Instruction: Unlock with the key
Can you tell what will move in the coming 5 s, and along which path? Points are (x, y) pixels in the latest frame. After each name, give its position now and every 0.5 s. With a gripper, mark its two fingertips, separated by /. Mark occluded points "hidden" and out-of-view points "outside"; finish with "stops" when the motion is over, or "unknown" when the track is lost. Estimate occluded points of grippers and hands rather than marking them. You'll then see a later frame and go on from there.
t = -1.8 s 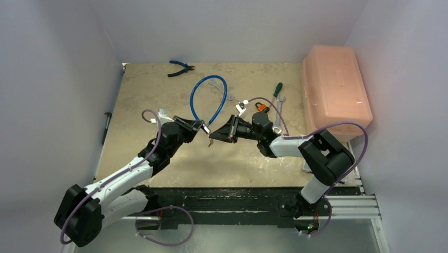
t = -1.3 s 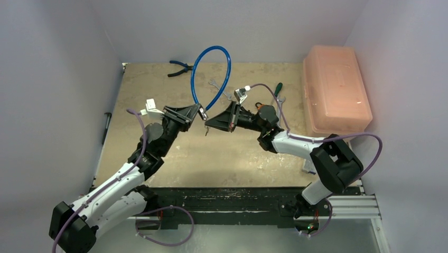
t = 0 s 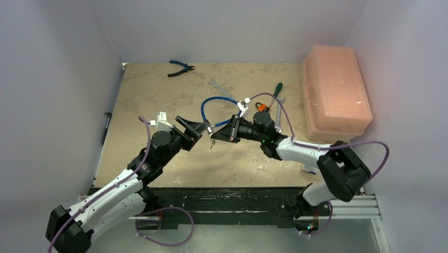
blue cable lock: (221, 113) (223, 113) (222, 114) (222, 114) (221, 101) (218, 83) (217, 71) (222, 75) (227, 84) (231, 91) (233, 101)
small silver keys: (213, 142) (217, 145) (218, 148) (219, 149) (218, 141) (217, 133) (216, 125) (214, 126) (213, 130) (211, 133) (208, 136)
robot's left gripper: (200, 134)/(208, 124) (205, 132)/(211, 123) (209, 131)/(213, 125) (214, 128)/(217, 125) (214, 117)/(216, 115) (213, 104)/(214, 102) (212, 94)/(212, 94) (211, 94)/(211, 94) (212, 101)/(212, 100) (212, 105)/(213, 104) (212, 110)/(214, 109)
robot's right gripper: (212, 136)/(212, 136) (215, 140)/(215, 140) (217, 144)/(217, 144) (216, 144)/(216, 144) (217, 134)/(217, 134) (216, 124)/(216, 124) (214, 116)/(214, 116) (217, 112)/(214, 116) (233, 122)/(226, 129) (236, 121)/(238, 121) (230, 122)/(236, 124)

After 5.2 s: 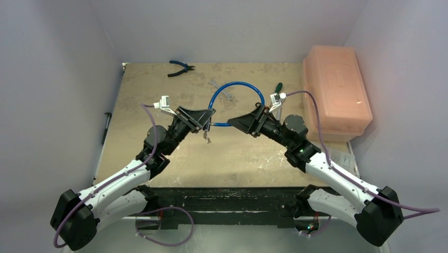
blue cable lock: (234, 106) (234, 103) (233, 105) (229, 108) (222, 113) (211, 120) (195, 120) (188, 117) (183, 115) (179, 114) (176, 114)
small silver keys: (207, 138) (206, 139) (204, 141) (198, 142) (189, 145) (184, 150) (179, 150) hidden hidden hidden hidden
robot's left gripper: (212, 110)/(214, 109) (212, 113)/(214, 112) (210, 116)/(212, 114) (207, 119)/(210, 117) (191, 119)/(195, 118) (179, 132)/(184, 130) (167, 136)/(172, 133) (160, 134)/(163, 131) (153, 129)/(156, 125) (141, 130)/(144, 126) (135, 141)/(142, 125)
robot's right gripper: (229, 120)/(234, 123) (230, 115)/(231, 116) (229, 115)/(230, 116) (229, 117)/(230, 117) (231, 123)/(232, 124) (225, 128)/(226, 129) (206, 125)/(208, 125) (192, 113)/(197, 115) (193, 110)/(205, 114) (210, 100)/(224, 102) (221, 103)/(238, 103)

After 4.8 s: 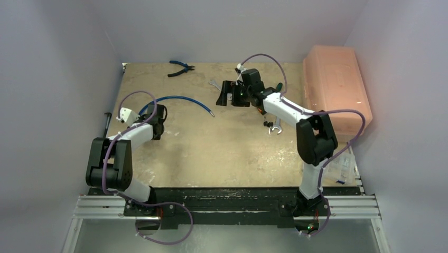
orange and black padlock: (262, 108) (262, 108) hidden (262, 108) (262, 108) (262, 108) (262, 108) (262, 108) (256, 106) (245, 111) (229, 123)
robot's left gripper: (138, 134)/(141, 127) (134, 145)/(142, 128) (142, 132)/(157, 118) (159, 126)/(178, 121) (164, 128)/(181, 124) stops
robot's right gripper: (217, 103)/(233, 104) (226, 103)/(244, 103) (239, 104)/(258, 104) (249, 108)/(266, 101) (257, 109)/(272, 101) (258, 112)/(269, 106) (258, 112)/(268, 107) (259, 111)/(267, 107) (252, 107)/(261, 107) (241, 109)/(249, 113) (227, 121)/(234, 124)

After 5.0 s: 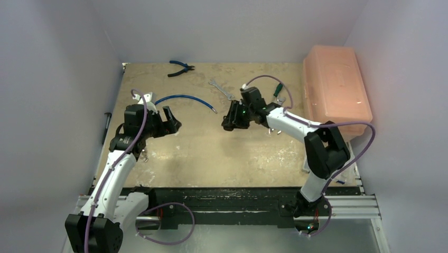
orange and black padlock: (228, 124) (221, 136) (217, 143) stops
robot's right gripper: (224, 124)/(231, 126) (215, 142)/(223, 142) (213, 143)/(221, 142) (210, 144)/(223, 142) (209, 143)/(224, 140) (227, 125)/(242, 124) (258, 119)/(271, 120) (261, 122)/(273, 123) (261, 123)/(270, 123) (261, 121)/(271, 121) (259, 113)/(269, 113)

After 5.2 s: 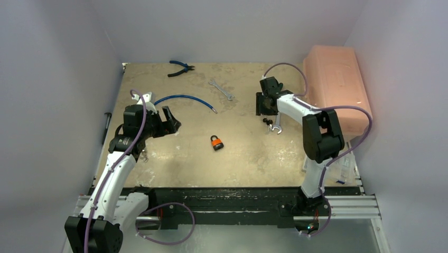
bunch of black-headed keys: (268, 124) (267, 124) (266, 124) (265, 127) (265, 127) (265, 127) (264, 128) (263, 128) (258, 129) (249, 135) (240, 142)
robot's left gripper: (163, 126)/(180, 123) (163, 126)/(180, 123) (163, 126)/(180, 123) (163, 127)/(180, 123) (164, 127)/(180, 124) (164, 127)/(180, 124) (164, 127)/(180, 124) (164, 127)/(180, 124) (163, 127)/(180, 124) (170, 127)/(184, 124) (195, 128)/(206, 125)
robot's right gripper: (259, 114)/(268, 114) (262, 118)/(266, 118) (263, 118)/(263, 118) (262, 119)/(262, 119) (256, 121)/(266, 121) (257, 122)/(266, 121) (259, 124)/(261, 123) (259, 123)/(259, 123) (255, 124)/(255, 124) (248, 123)/(248, 123) (237, 123)/(237, 123)

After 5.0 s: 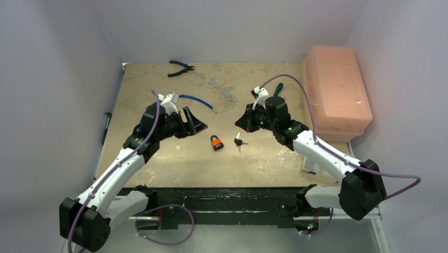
bunch of black-headed keys: (240, 143) (240, 143) (240, 143) (240, 142) (233, 139) (230, 143) (224, 149) (223, 153) (224, 154) (223, 152) (222, 150)
robot's left gripper: (195, 128)/(206, 125) (183, 126)/(197, 125) (174, 130)/(190, 130) (174, 131)/(189, 131) (174, 131)/(189, 131) (183, 132)/(197, 133) (204, 135)/(211, 140) (219, 144)/(224, 149) (226, 149)/(226, 150) (225, 147)/(226, 148) (223, 141)/(224, 142)
robot's right gripper: (237, 123)/(237, 123) (231, 142)/(246, 137) (235, 142)/(247, 136) (239, 142)/(242, 140) (238, 138)/(238, 138) (233, 140)/(233, 140) (226, 145)/(226, 145) (226, 149)/(226, 149) (227, 152)/(227, 152) (226, 156)/(229, 150) (228, 150)/(237, 140)

